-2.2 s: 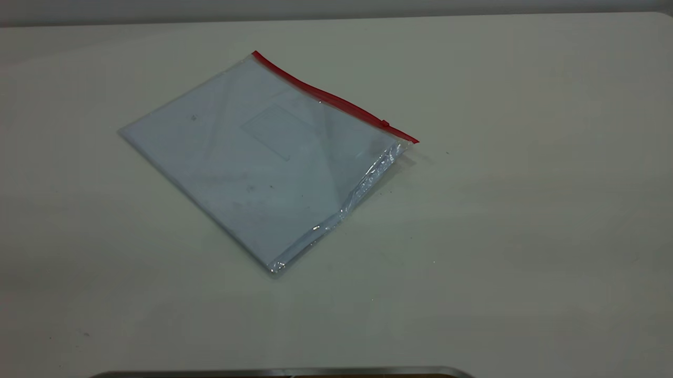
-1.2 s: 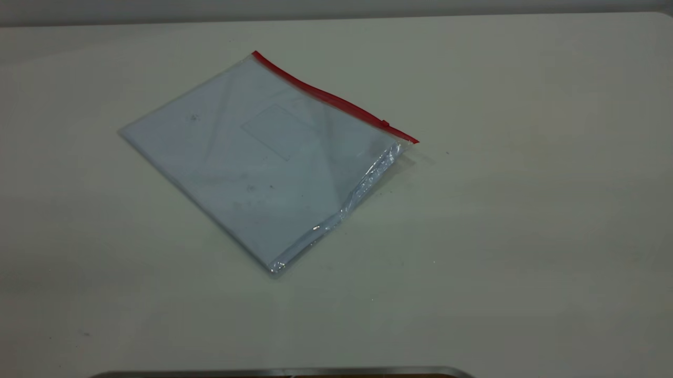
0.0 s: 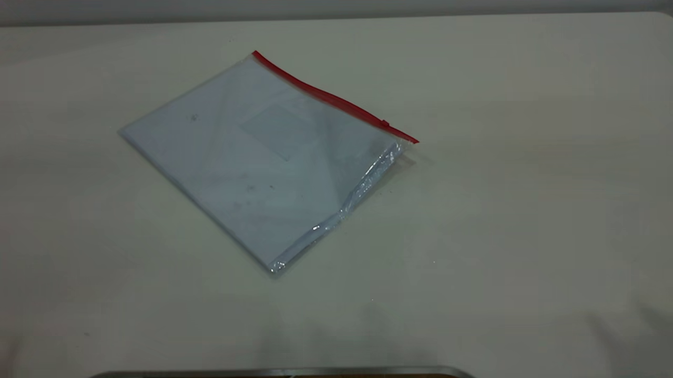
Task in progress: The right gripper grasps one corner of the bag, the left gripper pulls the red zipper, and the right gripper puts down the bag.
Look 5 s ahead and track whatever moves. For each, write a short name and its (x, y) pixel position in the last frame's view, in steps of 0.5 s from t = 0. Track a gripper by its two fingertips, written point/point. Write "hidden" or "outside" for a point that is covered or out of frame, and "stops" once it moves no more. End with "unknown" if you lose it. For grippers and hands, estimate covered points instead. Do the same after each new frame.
clear plastic bag with red zipper: (267, 156) (267, 156) (267, 156) (267, 156) (264, 155) (273, 192) (297, 202) (278, 203) (274, 203) stops
robot's left gripper: outside outside outside outside outside outside (222, 20)/(246, 20) (314, 61)/(327, 65) (342, 78)/(353, 84) stops
robot's right gripper: outside (571, 47)/(609, 61) (458, 106)/(484, 121) (392, 137)/(414, 151) (368, 137)/(374, 140) (407, 193)/(408, 194) (371, 112)/(372, 112) (356, 111)/(357, 110) (353, 109)/(354, 108) (349, 107)/(350, 106) (347, 106)/(349, 105)

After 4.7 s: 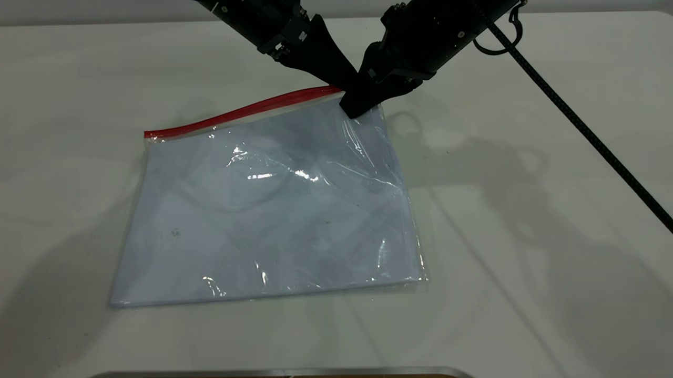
clear plastic bag with red zipper: (269, 203) (269, 203) (274, 196) (285, 180) (294, 163) (289, 145) (292, 133) (299, 127) (312, 158) (315, 174) (316, 174)
robot's left gripper: (347, 77)/(358, 83) (347, 82)/(355, 87) (342, 87)/(347, 90) (339, 81)/(340, 81) (311, 56)/(312, 56) (226, 69)/(227, 70) (151, 106)/(153, 107) (132, 112)/(135, 113) outside outside outside
robot's right gripper: (348, 106)/(349, 105) (347, 106)/(348, 105) (347, 105)/(348, 104) (350, 89)/(351, 89) (355, 45)/(357, 45) (340, 14)/(341, 14) outside outside (368, 56)/(376, 55) (452, 119)/(480, 109) (549, 86)/(582, 79)

